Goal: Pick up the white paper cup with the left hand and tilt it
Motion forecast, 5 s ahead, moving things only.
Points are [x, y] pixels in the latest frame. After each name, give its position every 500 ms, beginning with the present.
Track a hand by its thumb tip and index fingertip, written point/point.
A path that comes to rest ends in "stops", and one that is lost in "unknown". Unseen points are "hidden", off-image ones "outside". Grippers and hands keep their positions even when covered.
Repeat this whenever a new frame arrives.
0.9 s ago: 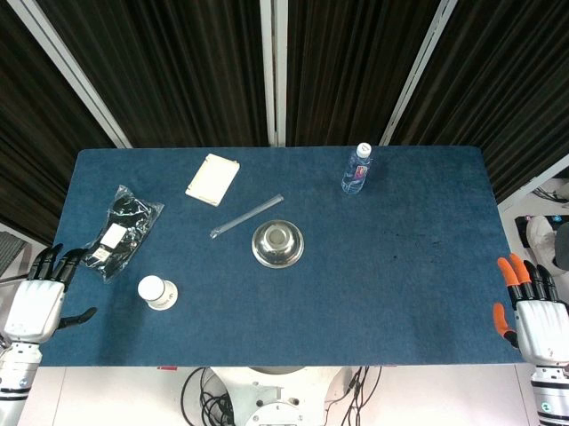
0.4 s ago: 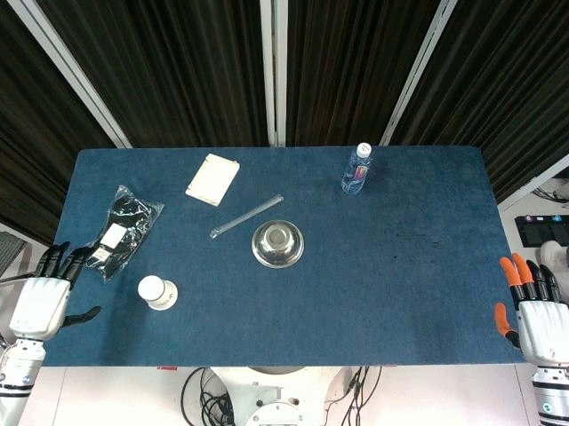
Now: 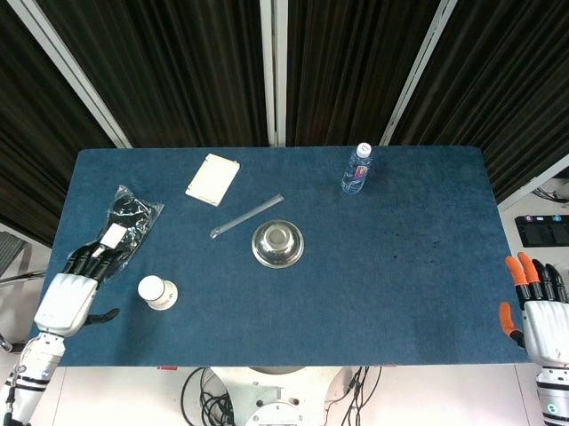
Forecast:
white paper cup: [157, 292] [157, 292] [157, 292] [160, 289] [177, 281] [198, 274] [202, 278] stops
left robot hand: [117, 311]/[118, 252] [159, 316]/[180, 263] [161, 308]/[180, 264] [161, 303]/[174, 270] [178, 295]/[185, 264] [200, 285]/[200, 258] [205, 288]/[207, 260] [203, 298]/[209, 252] [198, 306]/[217, 261] [204, 300]/[222, 263] [210, 293]/[218, 262]
right robot hand: [504, 304]/[509, 258] [507, 304]/[513, 259] [511, 304]/[520, 258] [509, 304]/[516, 259] [508, 304]/[515, 259] [505, 304]/[512, 259] [507, 304]/[515, 258] [508, 304]/[517, 259] stops

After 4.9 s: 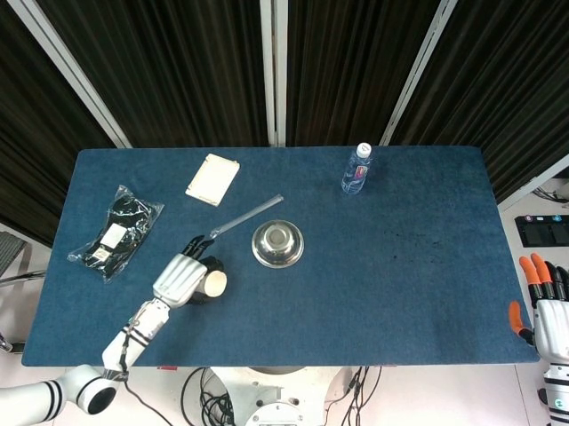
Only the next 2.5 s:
white paper cup: [205, 280] [201, 267] [186, 265] [190, 266] stops
left robot hand: [211, 297]/[221, 266] [208, 277]/[204, 247] [193, 276]/[188, 248] [198, 279]/[194, 248] [197, 281]/[191, 241] [165, 282]/[154, 233]
right robot hand: [514, 303]/[522, 258] [509, 304]/[517, 259] [503, 303]/[509, 258] [506, 303]/[513, 258] [509, 301]/[517, 257] [519, 304]/[529, 260]

